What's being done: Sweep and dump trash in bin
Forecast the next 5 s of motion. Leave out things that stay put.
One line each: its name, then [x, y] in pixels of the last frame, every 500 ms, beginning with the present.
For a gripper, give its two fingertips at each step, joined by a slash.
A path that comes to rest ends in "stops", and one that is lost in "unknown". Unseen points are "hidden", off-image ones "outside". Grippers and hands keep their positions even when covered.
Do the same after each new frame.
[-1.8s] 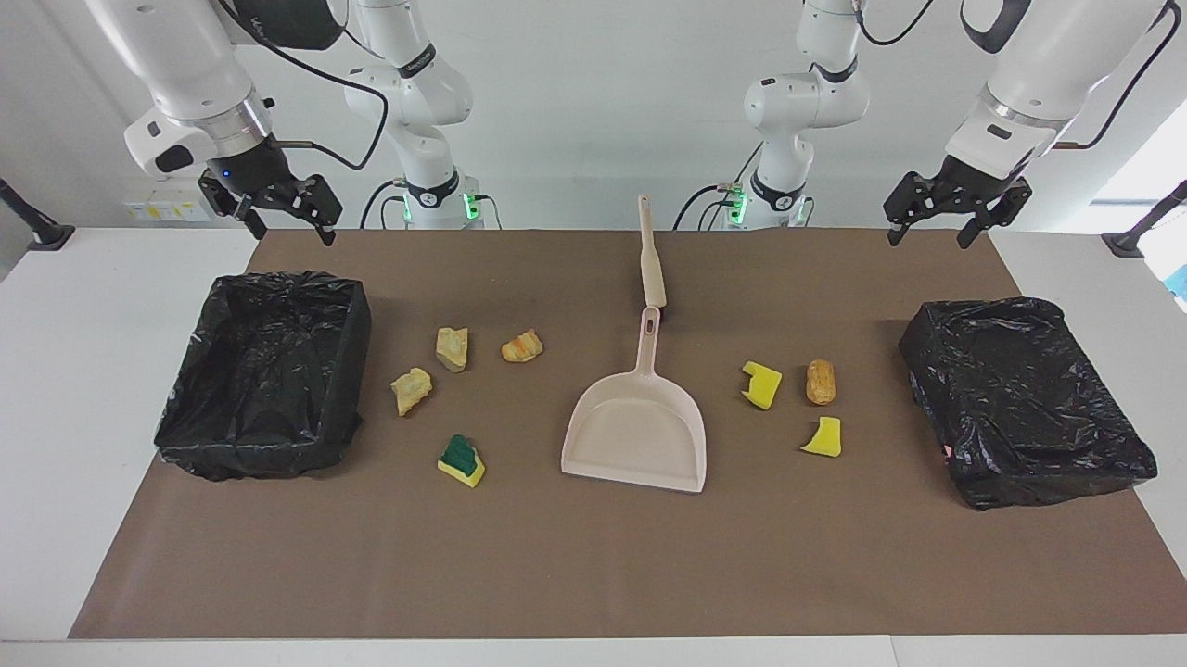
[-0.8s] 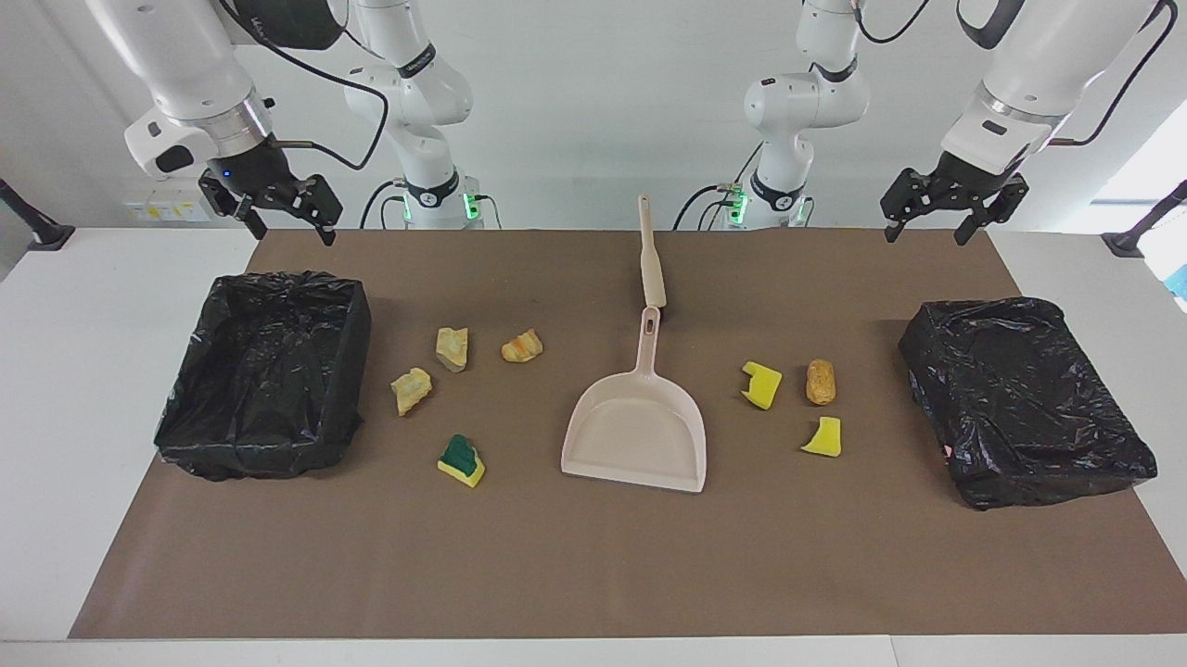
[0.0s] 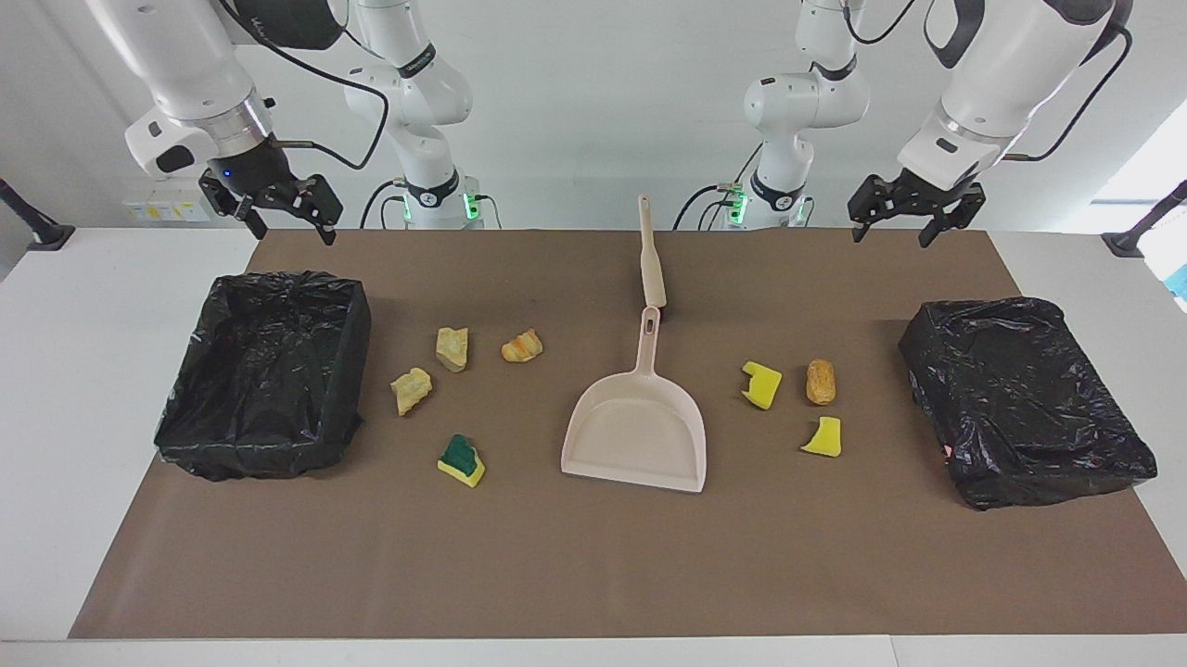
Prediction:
beige hand brush: [651, 265] [651, 265] [651, 265] [651, 265] [651, 265] [651, 265] [650, 265] [647, 265] [653, 265] [709, 265] [785, 281]
robot's left gripper: [790, 226]/[849, 232] [708, 196]/[760, 206] [651, 203]/[698, 210] [626, 215]/[669, 219] [621, 224]/[664, 226] [620, 228]/[662, 230] [625, 230]/[663, 231] [642, 236]/[653, 237] [656, 231]/[668, 232] [736, 216]/[750, 216] [838, 266]/[853, 266]
robot's right gripper: [264, 234]/[327, 240] [264, 234]/[328, 240] [265, 234]/[329, 240] [266, 232]/[330, 238] [267, 232]/[330, 238] [267, 231]/[330, 237] [267, 231]/[331, 237] [297, 236]/[360, 239] [366, 264]/[428, 265] [389, 283]/[449, 284] [486, 310]/[542, 314]

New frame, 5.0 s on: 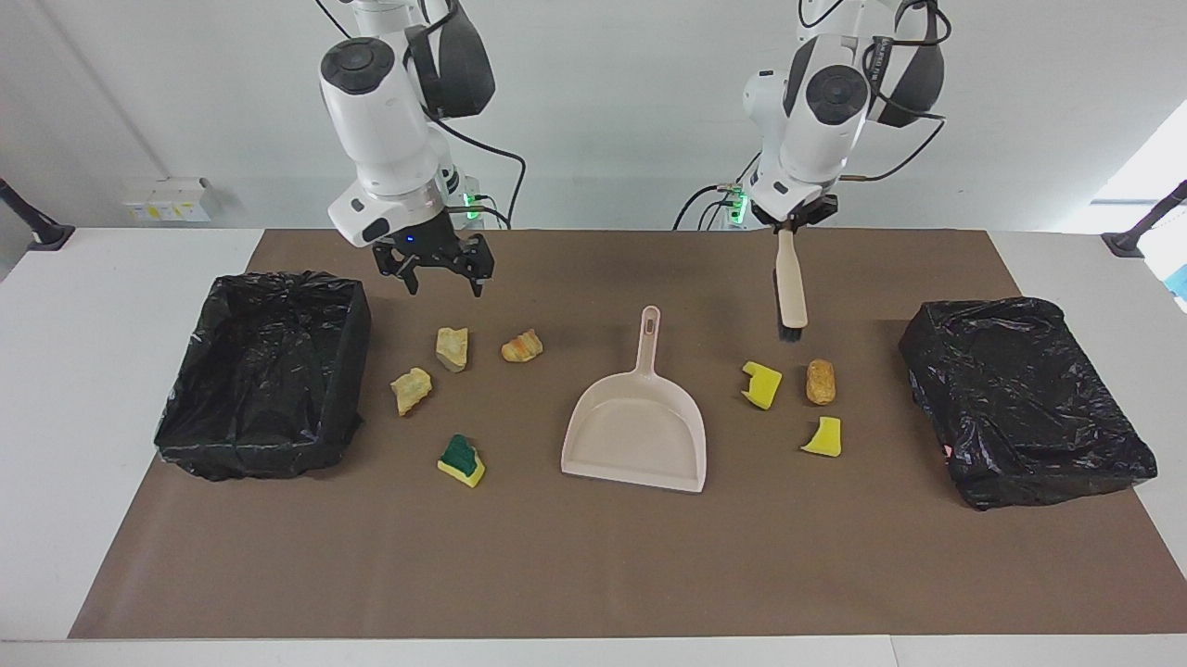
beige dustpan: [636, 424] [636, 424] [636, 424] [636, 424] [631, 421] [626, 411] [607, 405] [589, 394] [607, 386] stops
beige hand brush: [788, 282] [915, 356] [891, 367] [890, 367] [895, 374] [894, 376] [873, 360] [852, 353] [799, 344] [744, 341] [699, 337]
notched yellow sponge piece: [760, 384] [760, 384] [760, 384] [760, 384] [760, 384] [760, 384] [760, 384] [760, 384] [746, 387] [698, 389] [651, 392]
brown oval bread roll: [820, 382] [820, 382] [820, 382] [820, 382] [820, 382] [820, 382] [820, 382] [820, 382] [779, 379] [724, 376] [675, 372]
robot's left gripper: [843, 270]/[858, 270] [908, 303]/[924, 305] [888, 312]/[902, 315] [886, 313]/[901, 316] [892, 324]/[907, 326] [870, 317]/[884, 317] [844, 310]/[858, 310] [823, 300]/[837, 300] [783, 298]/[796, 298] [732, 299]/[745, 299] [686, 294]/[699, 295]
robot's right gripper: [492, 311]/[548, 316] [589, 327]/[640, 337] [622, 342]/[669, 351] [637, 348]/[653, 352] [616, 339]/[633, 340] [569, 327]/[585, 322] [517, 352]/[527, 339] [508, 370]/[512, 354] [532, 377]/[534, 362] stops

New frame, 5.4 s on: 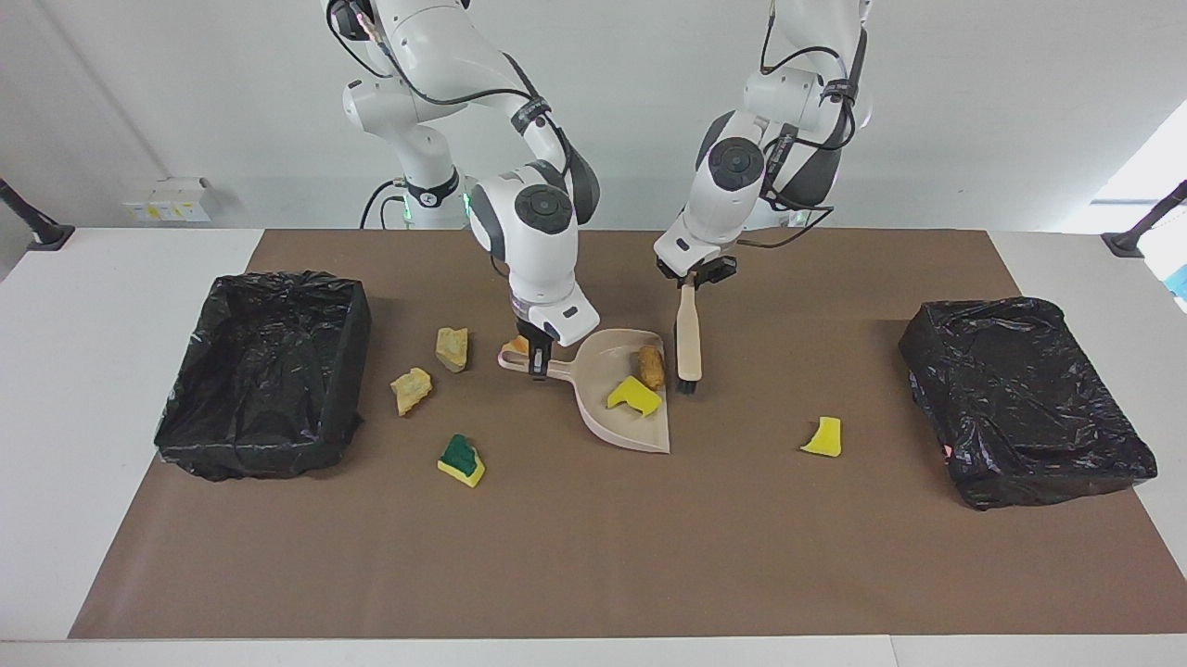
beige dustpan: [614, 384] [614, 384] [614, 384] [614, 384] [614, 384] [614, 384] [614, 384] [614, 384] [617, 382] [621, 374] [593, 361]
beige hand brush: [688, 330] [723, 337] [882, 392] [850, 389] [809, 382] [733, 357] [698, 344] [670, 338] [688, 339] [733, 323] [755, 305]
notched yellow sponge piece: [634, 395] [634, 395] [634, 395] [634, 395] [634, 395] [634, 395] [622, 395] [607, 397] [610, 396] [615, 388] [586, 376]
yellow sponge wedge: [823, 437] [823, 437] [820, 436] [805, 430] [777, 421] [704, 398] [668, 389] [639, 386] [643, 388] [650, 378] [624, 363]
brown oval bread roll: [651, 365] [651, 365] [651, 365] [651, 365] [651, 365] [651, 365] [645, 361] [638, 357] [641, 356] [645, 346] [619, 330]
robot's left gripper: [681, 286]/[694, 288] [785, 309]/[799, 309] [886, 345]/[902, 346] [848, 344]/[862, 347] [781, 324]/[795, 326] [723, 306]/[736, 308] [679, 290]/[692, 292] [666, 295]/[679, 298] [676, 294]/[690, 296] [729, 265]/[744, 266] [748, 246]/[763, 246]
robot's right gripper: [539, 379]/[541, 364] [539, 379]/[541, 364] [539, 379]/[541, 365] [539, 379]/[541, 365] [539, 379]/[541, 364] [539, 379]/[541, 364] [539, 379]/[541, 364] [539, 379]/[540, 364] [538, 382]/[540, 367] [547, 380]/[548, 365] [513, 361]/[514, 346]

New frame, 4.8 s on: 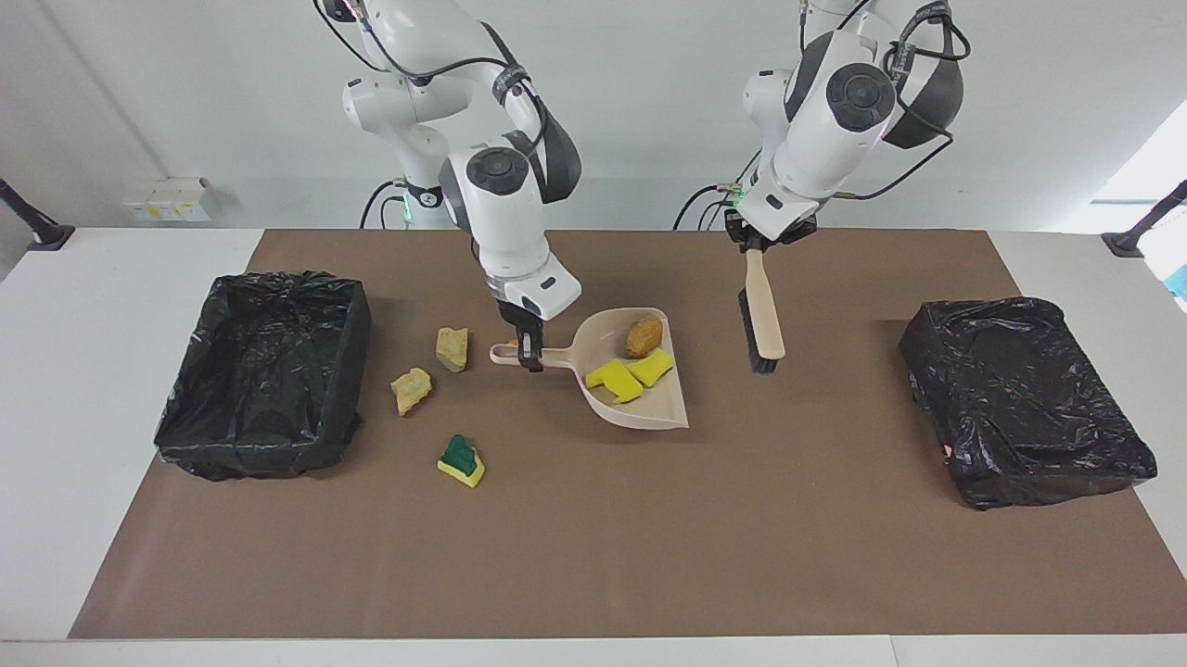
beige dustpan: [619, 365] [552, 354] [456, 339] [358, 325] [273, 318] [233, 330] [172, 325] [133, 296] [121, 286] [144, 290] [234, 301]
beige hand brush: [759, 306] [749, 304] [687, 297] [637, 291] stops
notched yellow sponge piece: [614, 380] [543, 371] [448, 355] [350, 339] [263, 331] [231, 344] [212, 348] [256, 348] stops
yellow sponge wedge: [649, 367] [585, 358] [491, 341] [396, 325] [311, 320] [279, 336] [249, 354] [265, 381] stops
brown oval bread roll: [644, 335] [582, 323] [491, 306] [398, 290] [315, 286] [280, 302] [253, 313] [314, 323] stops
robot's left gripper: [746, 249]/[761, 250] [738, 250]/[753, 251] [647, 253]/[660, 253] [624, 251]/[636, 251] [620, 253]/[633, 253] [619, 253]/[632, 252] [607, 254]/[649, 251] [651, 293]/[694, 284] [740, 296]/[786, 290] [832, 283]/[884, 281] [875, 244]/[936, 241]
robot's right gripper: [536, 370]/[536, 355] [462, 357]/[465, 341] [353, 335]/[358, 318] [253, 330]/[259, 314] [152, 314]/[160, 298] [87, 310]/[95, 295] [45, 290]/[51, 272] [9, 256]/[16, 237] outside outside/[5, 223] [108, 266]/[118, 249]

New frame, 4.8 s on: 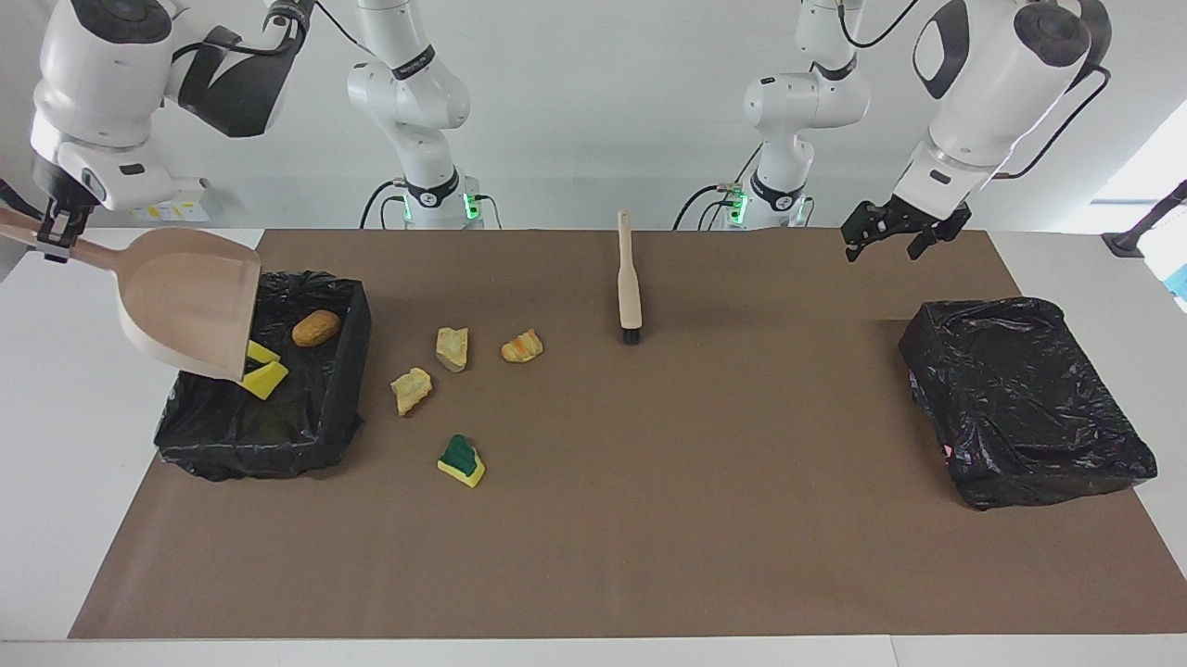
beige dustpan: [176, 295] [322, 312] [450, 351] [536, 391] [604, 422] [648, 453] [649, 464] stops
robot's left gripper: [857, 256]/[914, 254] [887, 237]/[950, 235] [884, 245]/[946, 243] [884, 245]/[946, 243] [883, 244]/[945, 243] [881, 244]/[943, 243] [880, 244]/[941, 243] [882, 246]/[944, 245] [864, 287]/[928, 288] [747, 335]/[808, 342] [656, 372]/[711, 378]
robot's right gripper: [55, 257]/[64, 239] [206, 262]/[219, 248] [379, 279]/[395, 269] [491, 316]/[509, 311] [593, 328]/[611, 327] [636, 373]/[654, 373] [631, 374]/[672, 375] [604, 311]/[658, 312] [577, 254]/[626, 254] [590, 228]/[636, 227] [605, 242]/[641, 241]

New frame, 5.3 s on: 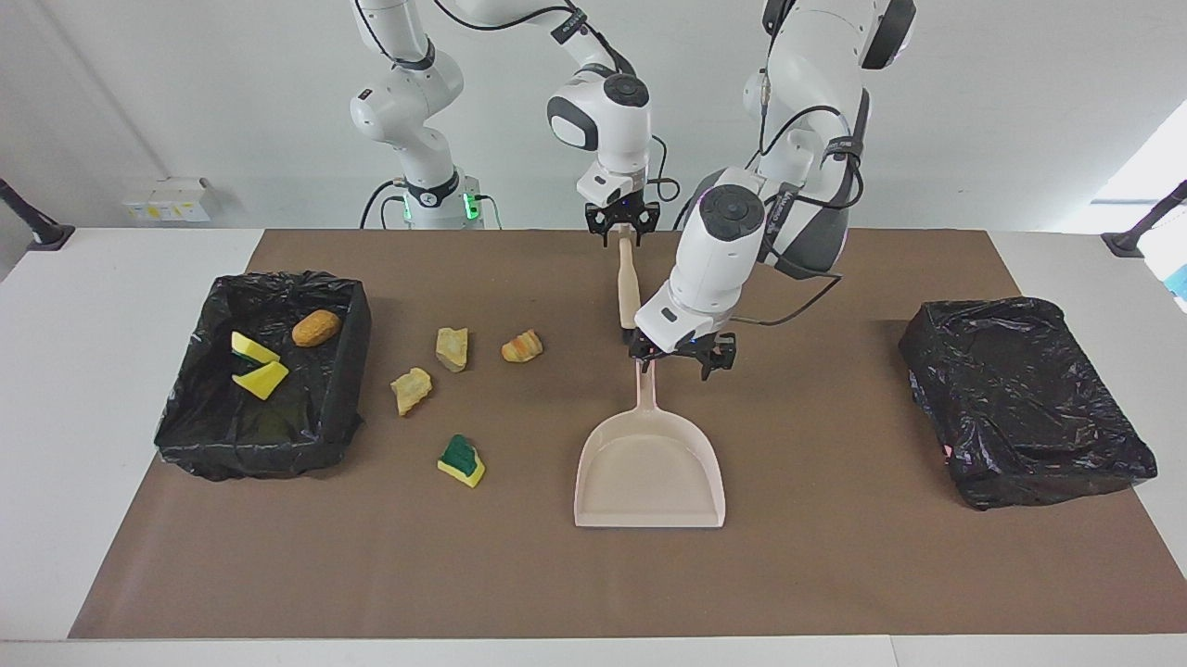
beige dustpan: [649, 465] [649, 465] [649, 465] [647, 469] [672, 460] [734, 385] [741, 337] [718, 330] [693, 333] [680, 341] [679, 343]
beige hand brush: [629, 289] [625, 287] [573, 289] [491, 317] [439, 337] [411, 362] [456, 355] [470, 352] [460, 364] [424, 428] [477, 430]
pale yellow chunk: [412, 389] [412, 389] [412, 389] [412, 389] [412, 389] [416, 382] [468, 362] [501, 351] [519, 346] stops
pale yellow chunk: [451, 348] [451, 348] [451, 348] [451, 348] [451, 348] [451, 348] [482, 332] [493, 326] stops
orange bread chunk: [523, 346] [523, 346] [523, 346] [523, 346] [523, 346] [523, 346] [523, 346] [538, 343] [555, 339] stops
green and yellow sponge: [460, 461] [460, 461] [460, 461] [460, 461] [460, 461] [460, 461] [460, 461] [460, 461] [460, 461] [465, 458] [501, 430]
robot's left gripper: [644, 370]/[698, 376] [620, 376]/[670, 379] [628, 374]/[670, 376] [656, 380]/[673, 383] [749, 350]/[766, 358] [814, 295]/[830, 306] [827, 281]/[837, 295] [798, 291]/[805, 305] [772, 293]/[779, 306] [754, 302]/[761, 314] [753, 302]/[760, 315]
robot's right gripper: [608, 245]/[637, 244] [618, 246]/[630, 246] [575, 241]/[587, 243] [492, 267]/[505, 270] [402, 299]/[417, 301] [387, 318]/[401, 319] [444, 302]/[458, 301] [493, 279]/[507, 278] [437, 315]/[451, 314] [392, 398]/[407, 396] [440, 378]/[452, 372]

